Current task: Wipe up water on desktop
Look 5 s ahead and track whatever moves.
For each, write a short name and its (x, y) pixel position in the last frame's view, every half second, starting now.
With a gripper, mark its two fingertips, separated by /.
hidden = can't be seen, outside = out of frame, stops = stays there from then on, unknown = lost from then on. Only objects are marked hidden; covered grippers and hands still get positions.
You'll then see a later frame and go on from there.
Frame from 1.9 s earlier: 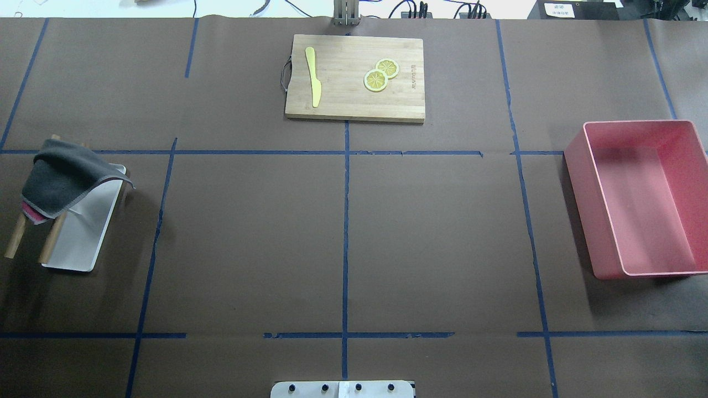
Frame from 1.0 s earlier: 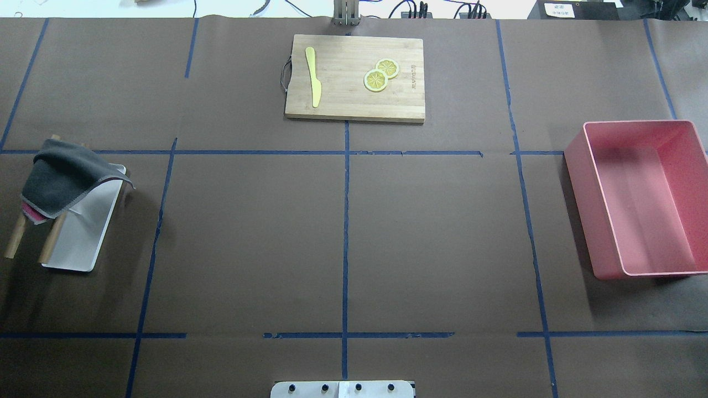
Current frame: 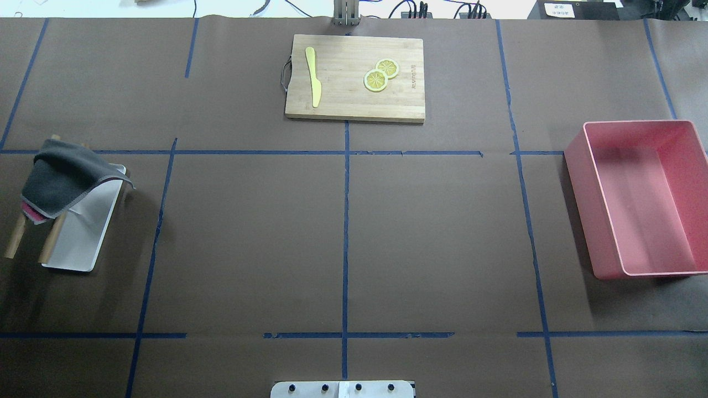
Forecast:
gray and pink cloth: (67, 179) (67, 179) (67, 179) (67, 178) (66, 175) (66, 166) (132, 165) (224, 169) (303, 174) (333, 183) (359, 188)
robot's left gripper: outside outside (8, 165)/(47, 170) (28, 162)/(54, 166) (43, 163)/(45, 163) (57, 143)/(58, 143) (124, 117)/(125, 117) (228, 138)/(230, 137) (297, 157)/(298, 156) (331, 164)/(333, 163) (354, 167)/(355, 166)
robot's right gripper: (706, 163)/outside (703, 160)/outside (701, 162)/outside (701, 163)/outside (700, 163)/outside (676, 159)/(704, 146) (595, 158)/(624, 149) (504, 150)/(537, 141) (427, 169)/(465, 155) (377, 199)/(417, 181) (350, 224)/(391, 202)

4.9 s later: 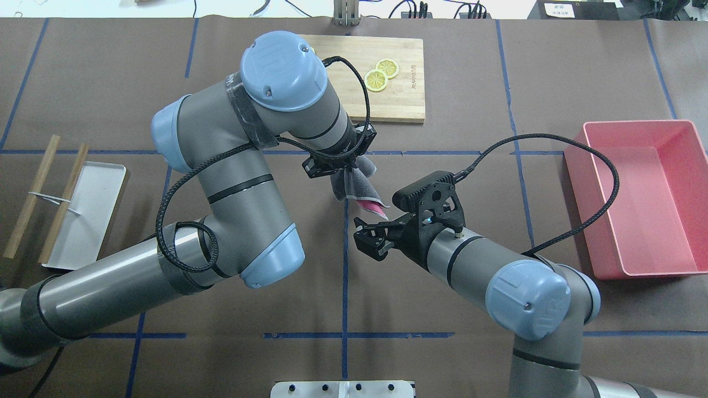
gray and pink cloth: (357, 186) (365, 195) (367, 201) (368, 206) (369, 209) (375, 204) (386, 197) (435, 200) (497, 218) (473, 239) (434, 239)
robot's left gripper: (349, 166)/(351, 165) (364, 177)/(365, 176) (370, 187)/(371, 186) (372, 191)/(374, 190) (372, 192)/(374, 191) (365, 195)/(384, 183) (325, 179)/(356, 158) (289, 154)/(320, 136) (252, 129)/(285, 113) (205, 111)/(247, 95) (152, 96)/(199, 84)
robot's right gripper: (356, 221)/(396, 200) (344, 223)/(384, 202) (346, 220)/(385, 200) (349, 216)/(380, 200) (365, 207)/(370, 205) (368, 208)/(370, 207) (387, 207)/(390, 206) (448, 190)/(451, 190) (516, 221)/(518, 221) (459, 237)/(461, 236) (393, 230)/(395, 230)

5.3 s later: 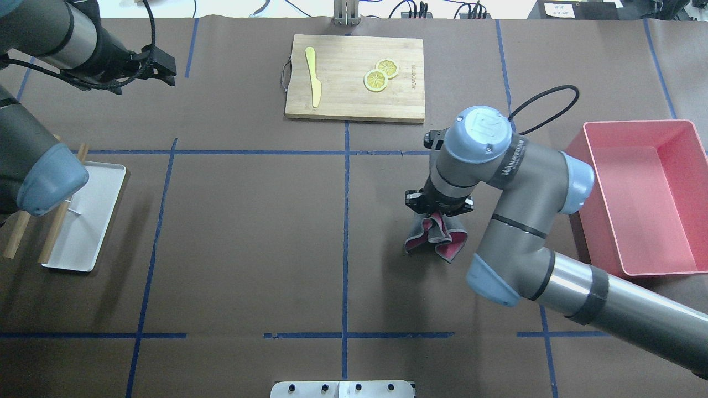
gray and pink cloth: (436, 234) (507, 226) (491, 231) (464, 237) (438, 242) (430, 242) (421, 242) (412, 239) (482, 229) (550, 216) (617, 203)
robot's left gripper: (120, 88)/(169, 80) (46, 84)/(97, 84) (2, 100)/(53, 104) outside outside outside outside outside outside outside outside
robot's right gripper: (427, 220)/(429, 220) (512, 217)/(514, 217) (443, 224)/(445, 224) (371, 231)/(373, 231) (429, 230)/(431, 230) (504, 224)/(507, 224) (407, 231)/(409, 232) (379, 230)/(382, 230) (473, 214)/(475, 214) (612, 187)/(614, 187) (706, 194)/outside

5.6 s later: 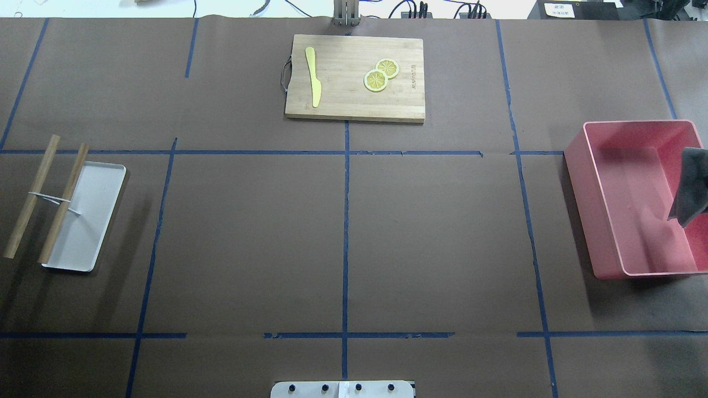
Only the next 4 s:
gray and pink cloth: (692, 188) (671, 192) (648, 200) stops
robot's right gripper: (698, 188)/(701, 188) (672, 187)/(681, 186) (666, 182)/(706, 178) outside outside stops

